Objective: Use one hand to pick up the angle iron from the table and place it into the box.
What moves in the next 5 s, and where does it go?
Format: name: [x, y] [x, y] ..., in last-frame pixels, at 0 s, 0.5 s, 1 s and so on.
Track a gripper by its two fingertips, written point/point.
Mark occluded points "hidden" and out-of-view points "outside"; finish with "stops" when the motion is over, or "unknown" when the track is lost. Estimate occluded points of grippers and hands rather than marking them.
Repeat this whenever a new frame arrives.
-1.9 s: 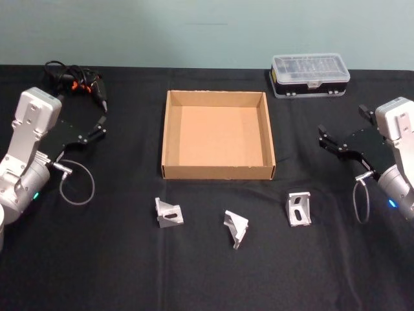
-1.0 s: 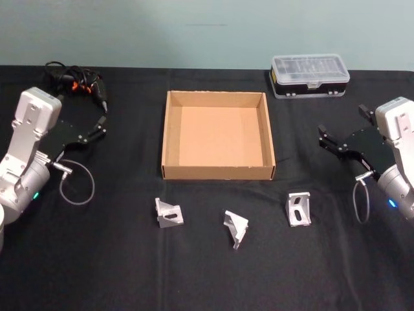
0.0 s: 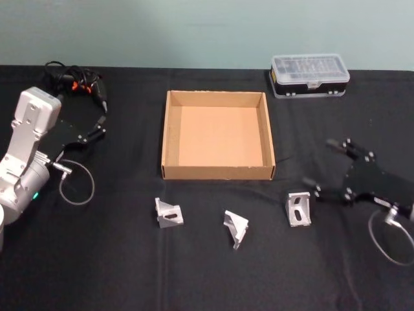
silver angle bracket: [298, 209] [298, 209] [298, 209] [298, 209] [298, 208] [298, 207] [295, 197] [278, 172] [245, 144] [212, 116] [214, 119]
robot's right gripper: [306, 183]/[329, 147] [317, 207]/[329, 169] [304, 212]/[311, 173] [297, 212]/[304, 173] [298, 205]/[302, 179] [301, 196]/[302, 188] [303, 194]/[303, 190] [292, 141]/[293, 138] [246, 96]/[247, 93] [215, 104]/[215, 102] [217, 110]/[218, 107]

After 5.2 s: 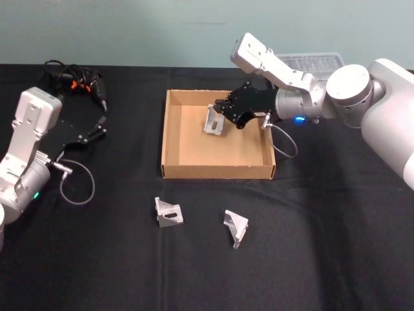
robot's right gripper: [217, 109]/[218, 106] [213, 115]/[218, 100] [210, 121]/[221, 91] [233, 153]/[237, 113] [261, 216]/[249, 171] [255, 243]/[240, 198] [243, 247]/[233, 202] [239, 253]/[229, 209] [235, 250]/[226, 205] [235, 249]/[226, 206] [231, 250]/[223, 208]

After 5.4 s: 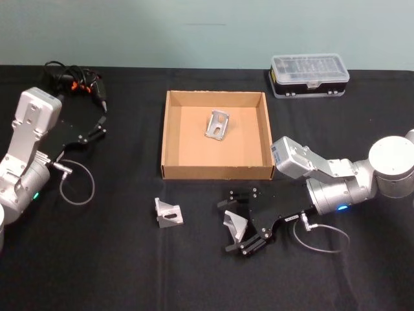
silver angle bracket: [236, 227] [235, 224] [234, 221] [231, 186] [232, 139] [241, 125] [242, 123] [239, 128] [236, 133] stops
robot's right gripper: [229, 250]/[221, 208] [228, 245]/[221, 213] [228, 245]/[222, 214] [221, 220]/[216, 188] [220, 132]/[225, 104] [228, 130]/[235, 105] [229, 138]/[237, 114] [226, 139]/[233, 116] [225, 143]/[235, 112] [225, 143]/[236, 112] [215, 135]/[222, 97]

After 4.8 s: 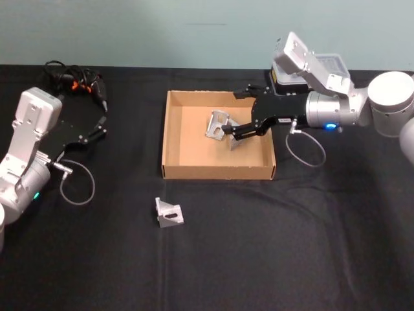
silver angle bracket: [168, 214] [168, 214] [168, 214] [168, 214] [168, 214] [168, 214] [168, 214] [168, 214] [168, 212] [168, 209] [167, 189]
robot's right gripper: [225, 130]/[235, 96] [194, 167]/[193, 124] [181, 209]/[171, 165] [177, 228]/[167, 187] [167, 227]/[163, 189] [158, 230]/[155, 193] [154, 233]/[152, 196] [154, 233]/[151, 197] [152, 227]/[151, 203] [152, 223]/[151, 206] [151, 203]/[150, 186]

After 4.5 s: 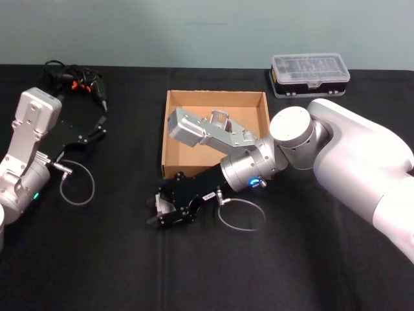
silver angle bracket: [168, 209] [167, 189] [167, 161] [184, 133] [202, 124] [204, 134] [204, 144] [204, 151] stops
robot's right gripper: [152, 223]/[151, 206] [151, 203]/[150, 186] [147, 174]/[146, 156] [166, 138]/[170, 122] [187, 132]/[193, 117] [188, 144]/[193, 130] [188, 148]/[193, 133] [186, 153]/[194, 128] [182, 152]/[191, 119] [203, 135]/[215, 96] [250, 118]/[274, 83]

